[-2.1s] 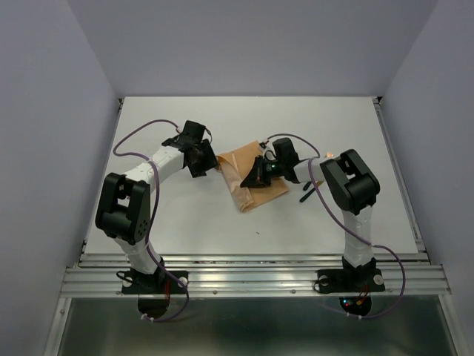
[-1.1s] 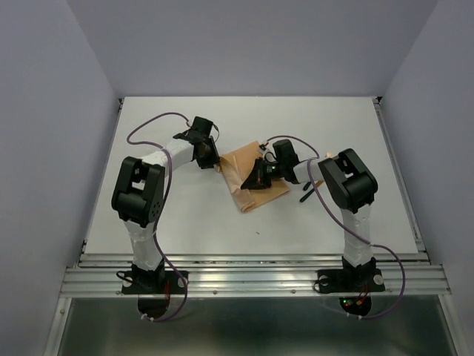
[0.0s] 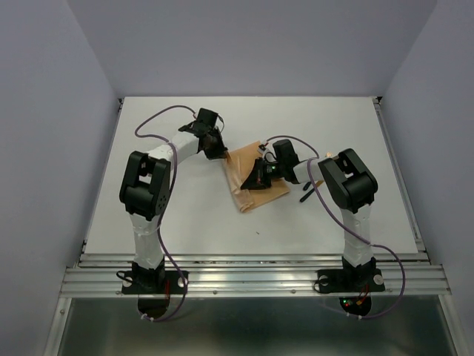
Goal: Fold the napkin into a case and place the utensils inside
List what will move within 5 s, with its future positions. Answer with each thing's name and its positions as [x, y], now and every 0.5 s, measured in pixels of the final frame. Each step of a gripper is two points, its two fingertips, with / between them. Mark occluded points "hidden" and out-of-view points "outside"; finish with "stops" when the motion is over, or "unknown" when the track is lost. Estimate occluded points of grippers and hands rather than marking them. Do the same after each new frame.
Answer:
robot's right gripper: [241, 188]/[241, 188] [241, 187]/[243, 188] [262, 159]/[270, 161] [275, 169]/[278, 169] [273, 176]/[273, 176] [273, 177]/[273, 177] [272, 178]/[272, 178] [265, 168]/[274, 170] [236, 167]/[245, 169] [235, 169]/[242, 171] [237, 168]/[237, 168]

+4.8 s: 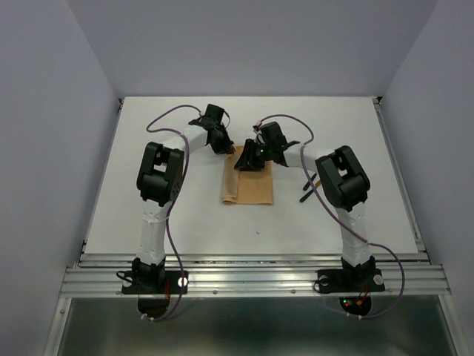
robot's left gripper: [232, 152]/[232, 152] [224, 156]/[231, 153] [224, 160]/[224, 160] [244, 181]/[244, 181] [244, 188]/[244, 188] [244, 188]/[244, 188] [245, 187]/[245, 187] [246, 187]/[246, 187] [247, 187]/[247, 187] [246, 182]/[246, 182] [223, 167]/[223, 167]
robot's right gripper: [235, 168]/[239, 169] [236, 168]/[236, 168] [235, 167]/[235, 167] [234, 167]/[234, 167] [234, 167]/[234, 167] [235, 165]/[235, 165] [234, 161]/[234, 161] [236, 162]/[236, 162] stops

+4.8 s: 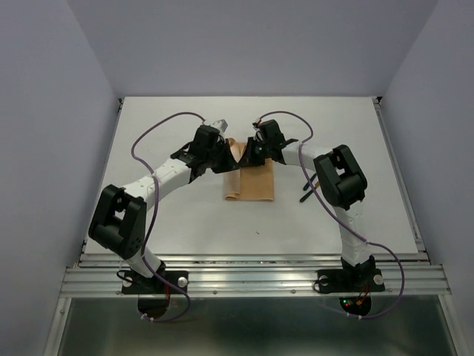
robot's left gripper: [238, 167]/[238, 167] [225, 174]/[225, 174] [223, 169]/[223, 169] [223, 167]/[223, 167] [223, 168]/[223, 168] [228, 174]/[228, 174] [231, 183]/[231, 183] stops
robot's right gripper: [239, 165]/[239, 165] [239, 165]/[239, 165] [240, 163]/[240, 163] [242, 162]/[242, 162] [245, 163]/[245, 163] [244, 163]/[244, 163] [244, 163]/[244, 163] [243, 159]/[254, 159] [234, 180]/[234, 180] [238, 190]/[238, 190] [233, 187]/[233, 187]

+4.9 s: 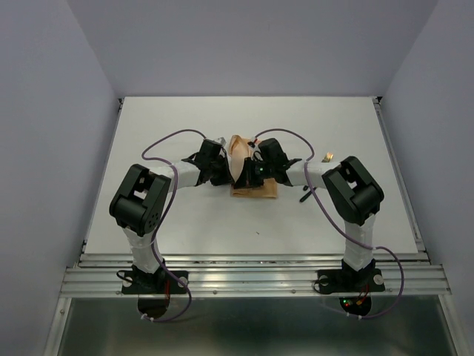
tan cloth napkin: [253, 168] [253, 168] [254, 169] [254, 169] [254, 174] [256, 186] [257, 187] [257, 187] [259, 187] stops
robot's left gripper: [234, 182]/[234, 182] [233, 182]/[233, 182] [233, 182]/[233, 182] [233, 182]/[233, 182] [233, 197]/[233, 197] [226, 192]/[226, 192] [218, 172]/[218, 172] [228, 170]/[228, 170] [234, 168]/[234, 168] [237, 168]/[237, 168] [238, 167]/[238, 167]
robot's right gripper: [234, 187]/[234, 187] [233, 192]/[233, 192] [238, 184]/[238, 184] [246, 166]/[246, 166] [246, 171]/[246, 171] [249, 186]/[249, 186] [249, 186]/[249, 186] [249, 186]/[249, 186] [249, 186]/[249, 186] [251, 187]/[251, 187] [255, 181]/[256, 181]

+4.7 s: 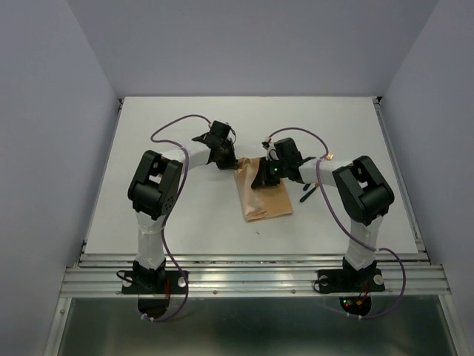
robot's left gripper: [237, 168]/[237, 168] [238, 167]/[238, 167] [238, 167]/[238, 167] [243, 166]/[243, 166] [246, 159]/[246, 159] [248, 162]/[248, 162] stops
robot's right gripper: [253, 186]/[253, 186] [254, 175]/[257, 175] [248, 169]/[255, 169] [251, 169]/[252, 169] [251, 169]/[251, 169] [250, 169]/[252, 169] [263, 160]/[268, 161] [281, 160]/[290, 163] [277, 164]/[280, 165] [276, 163]/[276, 163] [266, 163]/[266, 163]

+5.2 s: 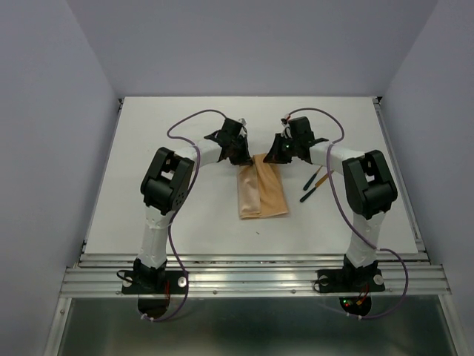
tan cloth napkin: [261, 187] [262, 187] [262, 188] [262, 188] [262, 188] [259, 188] [255, 189] [252, 190] stops
robot's right gripper: [264, 161]/[264, 161] [262, 158]/[263, 158] [277, 158]/[285, 160] [273, 166]/[278, 167] [273, 166]/[273, 166] [265, 167]/[265, 167] [261, 167]/[261, 167] [255, 160]/[255, 160] [249, 159]/[249, 159] [253, 167]/[259, 168] [269, 174]/[280, 177]

